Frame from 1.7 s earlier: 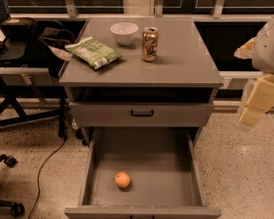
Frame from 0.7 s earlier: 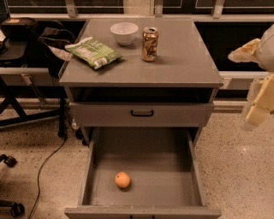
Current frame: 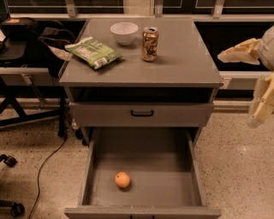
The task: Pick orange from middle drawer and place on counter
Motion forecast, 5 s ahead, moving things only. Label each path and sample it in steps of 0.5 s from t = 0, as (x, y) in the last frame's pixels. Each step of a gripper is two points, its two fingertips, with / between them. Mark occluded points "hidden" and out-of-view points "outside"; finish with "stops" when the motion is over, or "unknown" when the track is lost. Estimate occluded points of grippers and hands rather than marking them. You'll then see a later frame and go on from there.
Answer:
robot gripper: (252, 125)/(218, 57) (247, 123)/(219, 54) (236, 129)/(219, 60) (229, 133)/(219, 65) (220, 136)/(217, 71) (210, 139)/(214, 76) (201, 144)/(209, 82) (191, 149)/(202, 90) (179, 154)/(196, 100) (170, 162)/(185, 109) (164, 166)/(179, 114)

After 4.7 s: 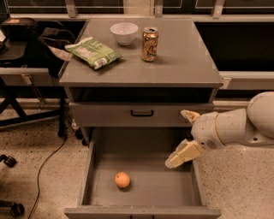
robot gripper: (167, 165)/(182, 112) (162, 166)/(177, 115) (157, 168)/(173, 119) (151, 171)/(168, 123) (143, 175)/(161, 130) (134, 179)/(153, 135) (131, 180)/(150, 138) (129, 180)/(149, 139) (126, 181)/(147, 144) (123, 185)/(146, 149) (122, 186)/(146, 152)

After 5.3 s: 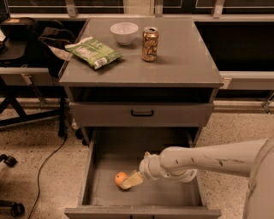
orange: (122, 180) (122, 180) (122, 180) (122, 180) (122, 181) (121, 182) (121, 182) (121, 181) (120, 177) (121, 171) (121, 168)
robot gripper: (122, 187)/(146, 153) (116, 189)/(140, 156) (110, 191)/(134, 160) (105, 193)/(128, 162) (107, 188)/(123, 167) (109, 182)/(118, 171) (109, 182)/(118, 171) (108, 181)/(116, 170) (107, 177)/(115, 166) (108, 172)/(115, 160) (109, 168)/(115, 156)

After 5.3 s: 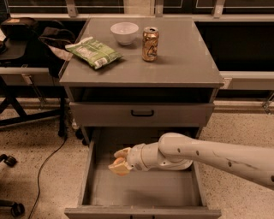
orange: (121, 167) (121, 162) (122, 152) (126, 139) (128, 133) (132, 121) (138, 109) (139, 91) (140, 74) (141, 71) (146, 62)
robot gripper: (109, 167)/(115, 155) (108, 163)/(114, 151) (110, 152)/(116, 139) (113, 139)/(120, 126) (114, 132)/(122, 118) (119, 120)/(127, 106) (125, 106)/(133, 92) (126, 87)/(135, 74) (126, 67)/(137, 56) (128, 64)/(139, 53) (134, 55)/(145, 45)

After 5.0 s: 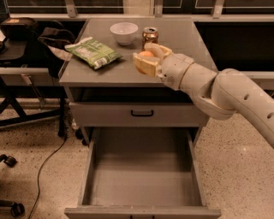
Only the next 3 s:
orange: (146, 62) (148, 59) (149, 54) (150, 53) (151, 53) (154, 55) (165, 56)
robot gripper: (134, 55)/(145, 45) (136, 51)/(147, 43) (137, 47)/(149, 39) (139, 46)/(151, 38) (140, 47)/(152, 39) (136, 52)/(156, 38) (129, 62)/(170, 32)

